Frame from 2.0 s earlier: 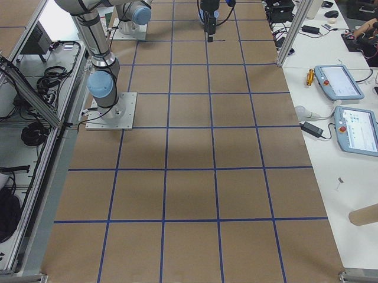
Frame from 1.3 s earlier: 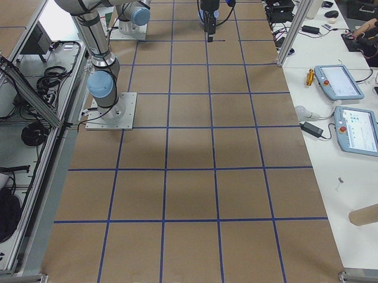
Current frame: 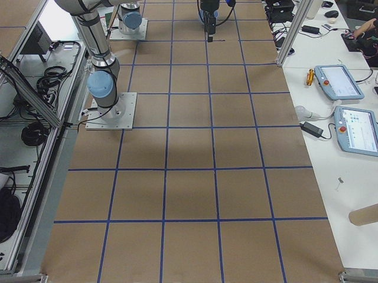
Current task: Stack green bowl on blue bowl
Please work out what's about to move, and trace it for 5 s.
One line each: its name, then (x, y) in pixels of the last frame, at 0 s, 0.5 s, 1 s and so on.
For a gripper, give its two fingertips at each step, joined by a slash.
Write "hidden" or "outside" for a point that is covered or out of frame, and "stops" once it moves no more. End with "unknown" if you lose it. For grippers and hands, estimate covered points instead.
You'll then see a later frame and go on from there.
green bowl: hidden (212, 3) (211, 6) (210, 10) stops
robot's left gripper: outside (199, 5)/(199, 5) (197, 8)/(197, 8) (197, 10)/(196, 10) (202, 7)/(192, 8) outside/(195, 2) outside outside outside outside outside

